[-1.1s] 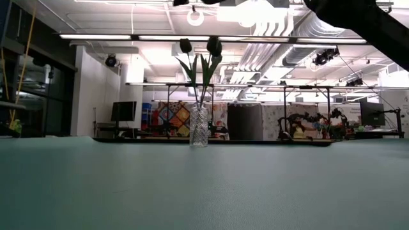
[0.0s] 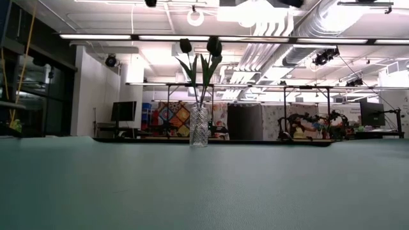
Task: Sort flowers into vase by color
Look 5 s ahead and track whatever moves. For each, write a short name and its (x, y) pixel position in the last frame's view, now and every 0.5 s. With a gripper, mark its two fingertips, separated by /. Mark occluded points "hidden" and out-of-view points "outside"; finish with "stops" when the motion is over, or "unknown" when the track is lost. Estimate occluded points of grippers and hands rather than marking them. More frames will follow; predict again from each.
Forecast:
robot's left gripper: outside outside (118, 15)/(118, 15) (118, 31)/(118, 31) (122, 41)/(122, 41) (120, 82)/(120, 82) (116, 74)/(116, 74) (106, 37)/(106, 37) (106, 38)/(106, 37) (100, 49)/(100, 49) (100, 53)/(100, 53)
robot's right gripper: outside outside outside (351, 1)/(351, 1) (347, 8)/(347, 8) (335, 42)/(335, 42) (337, 46)/(337, 46) stops

